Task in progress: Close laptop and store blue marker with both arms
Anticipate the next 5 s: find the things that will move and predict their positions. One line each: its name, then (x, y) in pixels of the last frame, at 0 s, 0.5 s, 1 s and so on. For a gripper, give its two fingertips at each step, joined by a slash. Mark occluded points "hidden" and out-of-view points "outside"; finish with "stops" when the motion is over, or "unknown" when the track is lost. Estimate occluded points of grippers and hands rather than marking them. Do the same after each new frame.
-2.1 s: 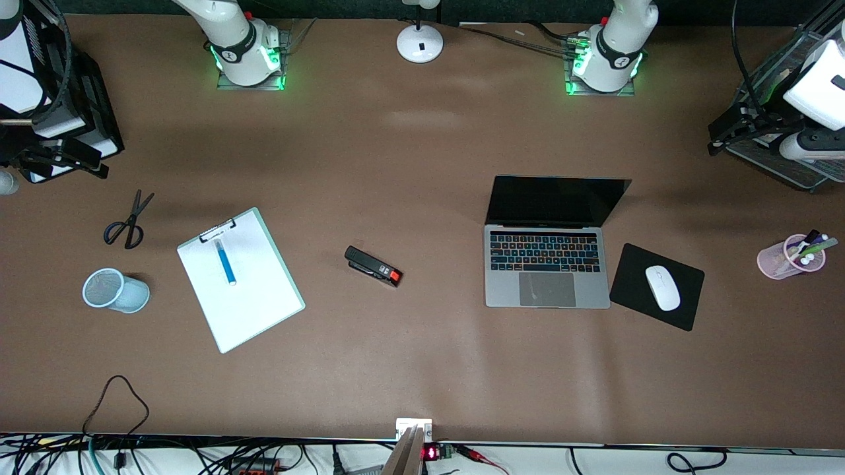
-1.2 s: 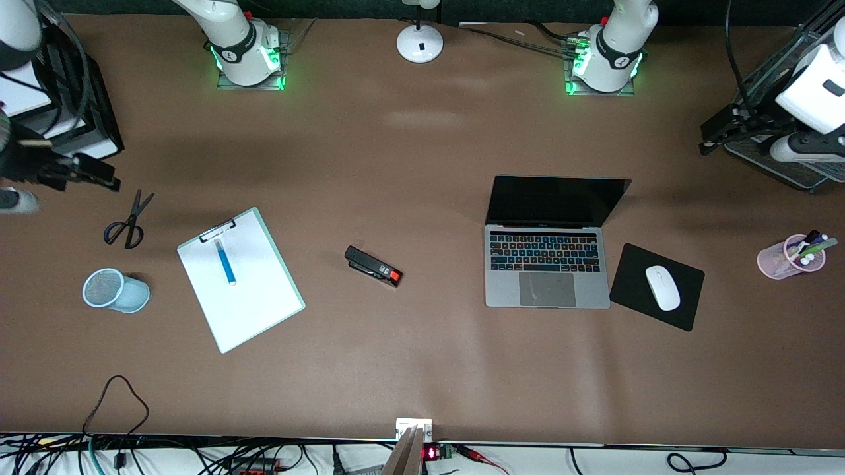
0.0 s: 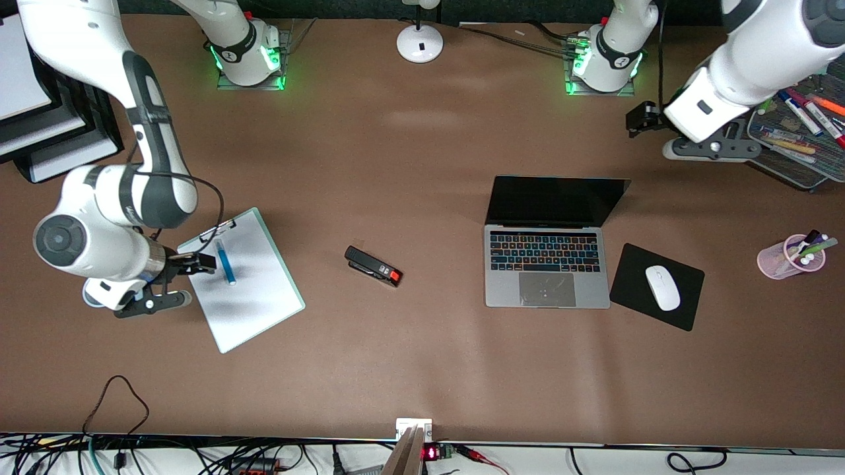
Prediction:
silver laptop: (551, 243) (551, 243) (551, 243) (551, 243) (551, 243) (551, 243) (551, 243) (551, 248) (550, 255) (550, 262) (548, 266)
blue marker: (224, 261) (224, 261) (224, 261) (224, 261) (224, 261) (224, 261) (224, 261) (224, 261) (208, 264) (192, 268) (148, 266)
robot's left gripper: (632, 134)/(679, 135) (608, 125)/(654, 126) (585, 119)/(630, 118) (581, 116)/(625, 114) (580, 115)/(622, 114) (567, 134)/(608, 135) (551, 165)/(589, 166) (546, 187)/(583, 189) (544, 218)/(579, 219) (540, 238)/(573, 237) (538, 254)/(568, 252)
robot's right gripper: (170, 279)/(210, 270) (197, 286)/(233, 275) (204, 285)/(236, 275) (210, 285)/(237, 276) (215, 283)/(236, 277) (218, 283)/(234, 278) (220, 283)/(233, 278) (223, 282)/(233, 279) (224, 284)/(230, 282) (203, 299)/(211, 296) (155, 285)/(163, 281)

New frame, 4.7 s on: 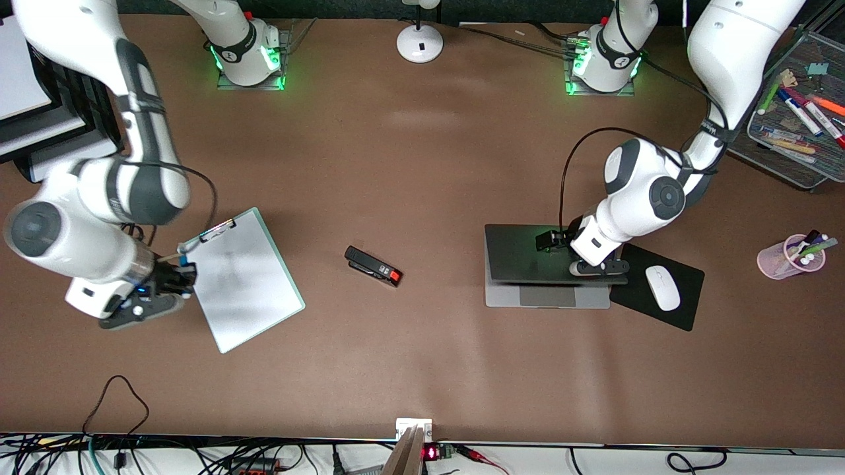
blue marker: (184, 269) (113, 263) (102, 265) (95, 268) (99, 267) (103, 272) (104, 276) (107, 278) (112, 278) (117, 287) (120, 296)
robot's left gripper: (538, 247)/(570, 246) (537, 258)/(567, 256) (540, 266)/(570, 264) (547, 274)/(577, 271) (576, 285)/(607, 280) (603, 285)/(640, 283) (627, 261)/(670, 258) (658, 216)/(708, 213) (673, 190)/(729, 188) (680, 188)/(736, 185) (680, 188)/(736, 186)
robot's right gripper: (182, 292)/(191, 290) (121, 282)/(129, 277) (96, 279)/(102, 271) (96, 273)/(100, 265) (102, 266)/(106, 258) (103, 272)/(106, 264) (106, 275)/(109, 268) (110, 276)/(113, 269) (115, 275)/(117, 268) (113, 279)/(116, 272) (106, 285)/(116, 262)

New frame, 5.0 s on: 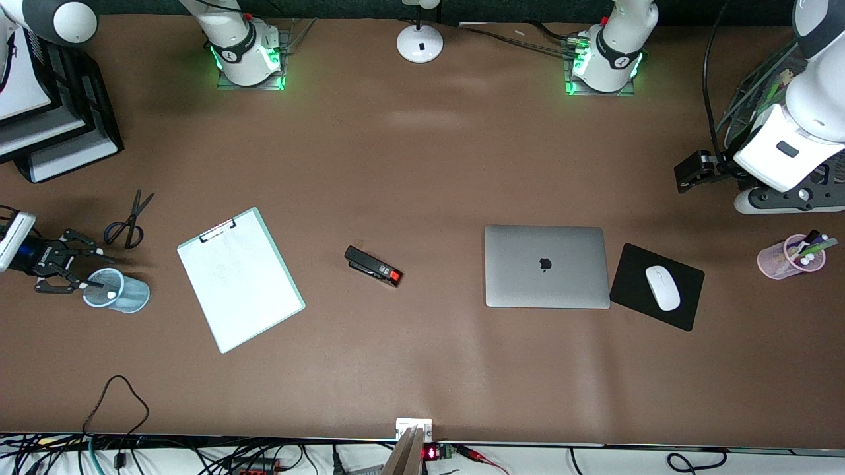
robot's left gripper: (680, 188)/(736, 186) (687, 187)/(743, 185) (687, 171)/(745, 170) (697, 155)/(756, 156) (706, 147)/(763, 151) (711, 139)/(769, 142) stops
robot's right gripper: (107, 285)/(116, 263) (69, 280)/(85, 240) (70, 276)/(86, 230) (108, 282)/(126, 236) (130, 279)/(156, 237) (121, 247)/(157, 221) (94, 199)/(142, 189) (43, 167)/(95, 165) (44, 147)/(96, 147) stops

